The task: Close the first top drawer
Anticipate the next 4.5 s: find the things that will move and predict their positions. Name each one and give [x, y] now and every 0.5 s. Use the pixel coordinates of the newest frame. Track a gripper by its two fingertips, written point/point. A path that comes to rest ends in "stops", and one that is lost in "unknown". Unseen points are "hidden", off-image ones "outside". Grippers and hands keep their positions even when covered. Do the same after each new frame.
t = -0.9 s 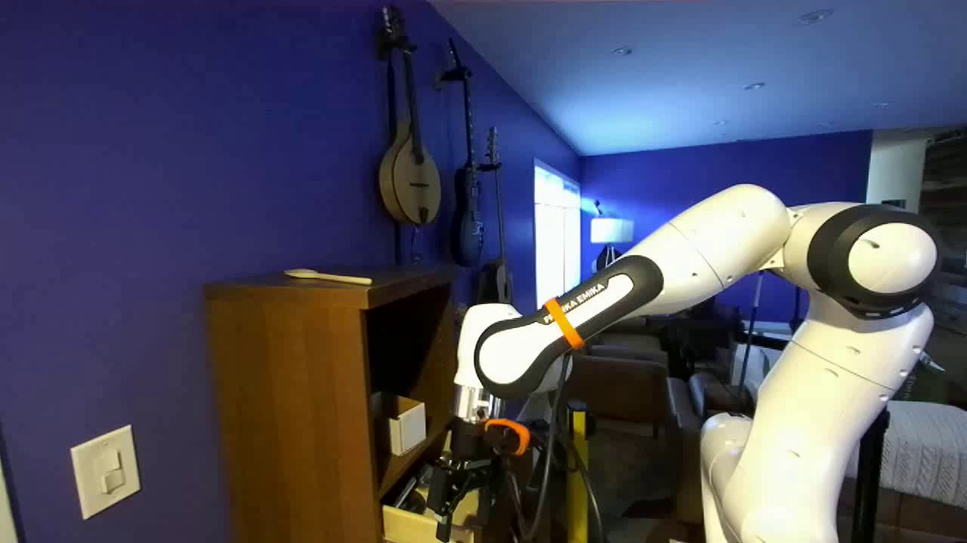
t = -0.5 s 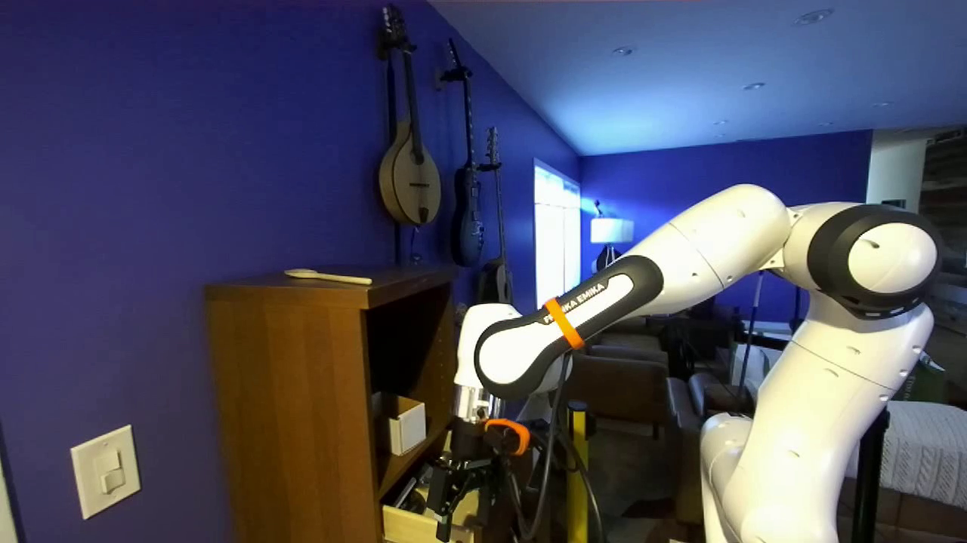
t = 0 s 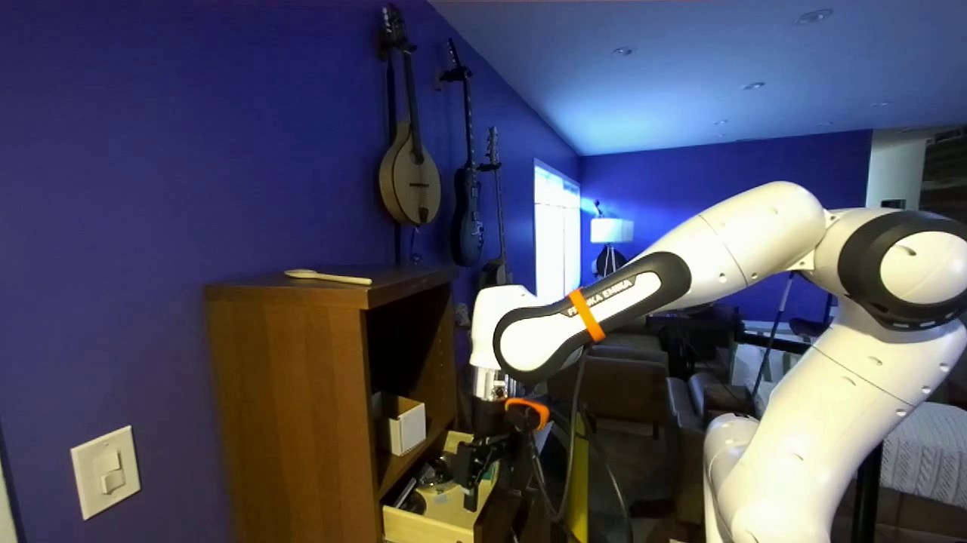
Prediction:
wooden drawer with dark front: [450, 495] [450, 495] [450, 495] [450, 495] [446, 494] [433, 491] [406, 485] [381, 479] [367, 475] [367, 475]
gripper: [503, 486]/[472, 504] [569, 470]/[544, 494] [568, 469]/[545, 493] [551, 476]/[533, 502] [538, 478]/[519, 503] [512, 470]/[491, 493] [482, 455]/[460, 477] [466, 454]/[443, 474] [454, 451]/[429, 470] unknown

